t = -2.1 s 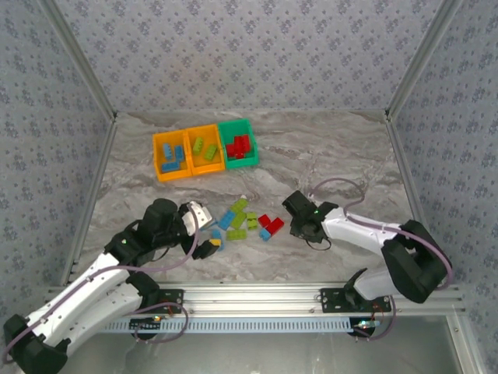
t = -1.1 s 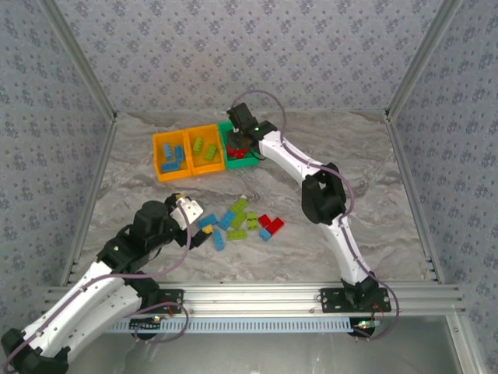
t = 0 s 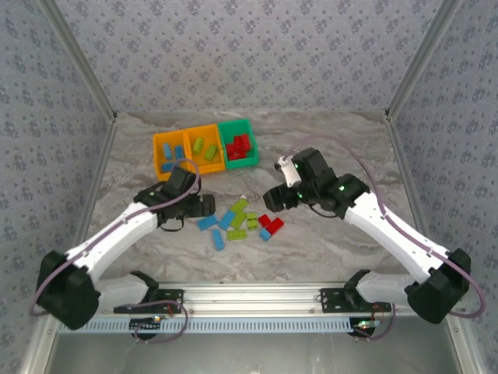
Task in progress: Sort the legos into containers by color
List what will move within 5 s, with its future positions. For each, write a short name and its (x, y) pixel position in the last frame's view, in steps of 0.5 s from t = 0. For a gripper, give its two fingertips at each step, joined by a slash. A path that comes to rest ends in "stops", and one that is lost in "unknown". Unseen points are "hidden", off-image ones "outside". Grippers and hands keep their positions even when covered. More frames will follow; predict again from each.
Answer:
long blue lego brick: (207, 223) (207, 223) (207, 223) hidden (172, 155) (171, 161) hidden hidden (173, 162) stops
long red lego brick: (275, 226) (275, 226) (275, 226) (275, 226) (275, 226) (275, 226) (275, 226) (275, 226) (275, 226) (281, 217) (261, 169)
robot's left gripper: (182, 207)/(209, 205) (197, 224)/(222, 214) (200, 225)/(216, 216) (192, 209)/(206, 201) (163, 152)/(174, 143) (157, 149)/(175, 137) (173, 160)/(197, 159) (208, 203)/(220, 232) (211, 210)/(217, 241) (211, 218)/(213, 249) (209, 214)/(213, 245)
robot's right gripper: (267, 198)/(285, 189) (270, 210)/(291, 202) (272, 216)/(294, 207) (268, 214)/(290, 207) (269, 213)/(291, 207) (274, 215)/(297, 210) (271, 211)/(295, 210) (274, 215)/(296, 224) (275, 217)/(291, 229) (283, 215)/(289, 220) (250, 151)/(258, 150)

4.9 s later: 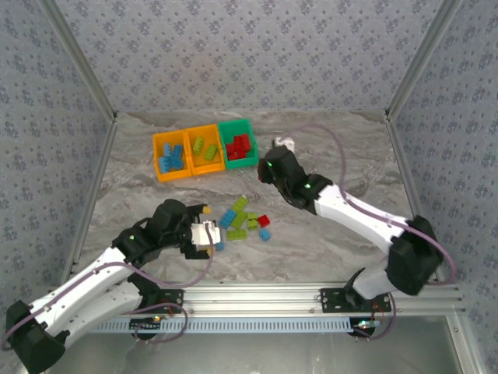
long red lego brick: (265, 175) (241, 148) stops
long blue lego brick: (218, 239) (218, 239) (218, 239) (218, 239) (218, 239) (218, 239) (216, 241) hidden (176, 145) stops
robot's left gripper: (210, 214)/(213, 245) (207, 214)/(212, 245) (207, 214)/(211, 244) (198, 192)/(219, 215) (197, 223)/(220, 216) (207, 237)/(222, 231) (209, 235)/(214, 233) (162, 163)/(168, 160) (165, 142)/(176, 136) (173, 152)/(186, 149) (197, 198)/(213, 210)
robot's right gripper: (264, 163)/(272, 164) (242, 137)/(248, 134) (234, 135)/(249, 129) (256, 152)/(283, 141) (265, 213)/(286, 204) (265, 213)/(286, 206) (264, 216)/(285, 210) (260, 220)/(280, 213) (268, 223)/(289, 215) (267, 220)/(292, 218) (248, 215)/(268, 212)

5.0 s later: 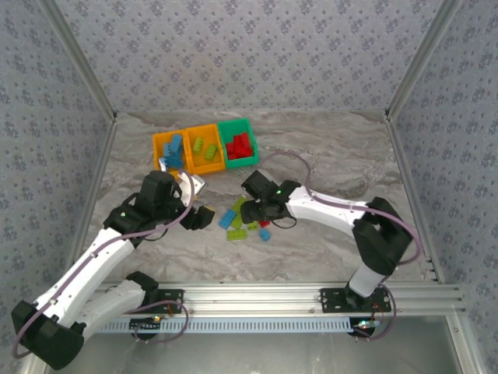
small red lego brick: (264, 221) (273, 233) (276, 238) stops
robot's left gripper: (197, 198)/(213, 210) (196, 199)/(214, 220) (186, 191)/(208, 210) (149, 183)/(179, 190) (147, 183)/(177, 189) (188, 189)/(213, 198) (212, 211)/(231, 215) (220, 209)/(233, 211) (204, 211)/(220, 214) (207, 215)/(223, 218) (208, 200)/(215, 200)
robot's right gripper: (248, 215)/(268, 212) (247, 218)/(259, 216) (243, 203)/(251, 201) (200, 155)/(207, 153) (197, 136)/(212, 129) (242, 190)/(261, 170) (270, 216)/(292, 198) (273, 212)/(297, 199) (270, 210)/(294, 198) (266, 210)/(290, 199) (262, 214)/(285, 203)

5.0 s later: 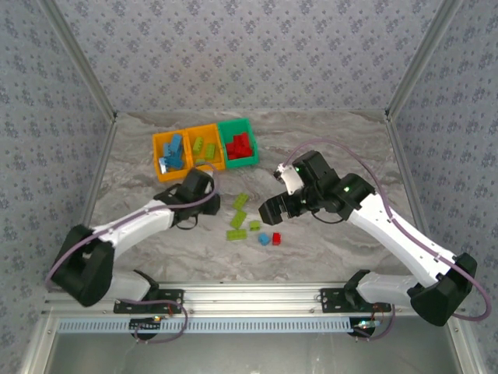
small green lego brick: (254, 226) (254, 226) (254, 226) (254, 226) hidden hidden hidden (210, 159) stops
robot's left gripper: (208, 201)/(216, 201) (173, 145)/(181, 143) (164, 145)/(181, 141) (197, 184)/(213, 207) (201, 203)/(211, 234) (188, 194)/(206, 221) (155, 180)/(183, 194) (154, 180)/(182, 194) (178, 179)/(204, 189) (229, 198)/(250, 204) (236, 201)/(246, 204)
robot's right gripper: (262, 214)/(285, 203) (262, 213)/(285, 203) (268, 209)/(294, 201) (254, 224)/(277, 219) (249, 224)/(261, 222) (243, 203)/(251, 202) (208, 154)/(214, 151) (202, 143)/(216, 135) (241, 181)/(261, 166) (270, 222)/(295, 210) (273, 223)/(298, 213)

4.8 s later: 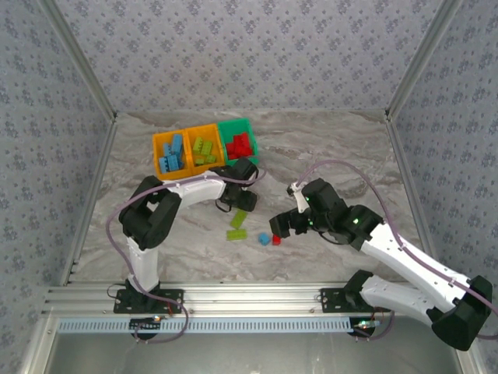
long green lego brick: (238, 220) (238, 220) (238, 220) (238, 220) (238, 220) hidden hidden hidden (211, 146) stops
robot's left gripper: (235, 200)/(249, 205) (235, 198)/(242, 200) (202, 143)/(211, 143) (202, 143)/(216, 143) (226, 189)/(240, 192) (230, 215)/(244, 220) (235, 216)/(242, 219) (212, 145)/(219, 146) (203, 136)/(215, 136) (212, 154)/(225, 161) (225, 211)/(227, 243)
robot's right gripper: (273, 222)/(298, 212) (272, 221)/(297, 212) (276, 215)/(301, 209) (280, 216)/(305, 211) (275, 209)/(301, 204) (276, 209)/(302, 206) (272, 215)/(296, 211) (268, 219)/(292, 214) (273, 219)/(297, 214) (275, 230)/(296, 229) (272, 234)/(285, 236)

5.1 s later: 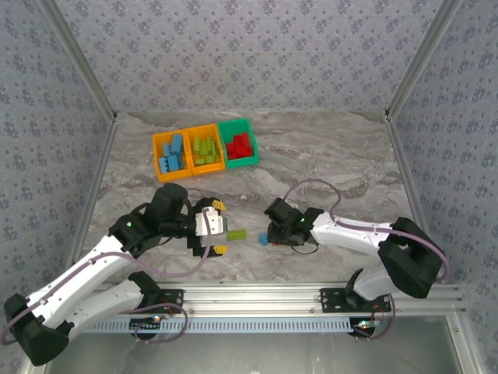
small red lego brick: (276, 238) hidden hidden (237, 141) stops
small blue lego brick: (264, 238) (264, 238) (264, 238) (264, 238) (264, 238) (264, 238) hidden hidden hidden hidden (179, 157)
robot's left gripper: (225, 212)/(226, 246) (221, 215)/(223, 248) (216, 210)/(221, 242) (217, 208)/(222, 239) (228, 208)/(233, 240) (257, 216)/(273, 237) (258, 229)/(274, 242) (262, 236)/(269, 242) (242, 200)/(249, 204) (166, 147)/(174, 146) (167, 145)/(181, 143)
robot's right gripper: (273, 235)/(284, 236) (271, 210)/(276, 211) (246, 146)/(251, 145) (235, 129)/(250, 127) (275, 158)/(297, 153) (295, 218)/(316, 217) (295, 221)/(317, 222) stops

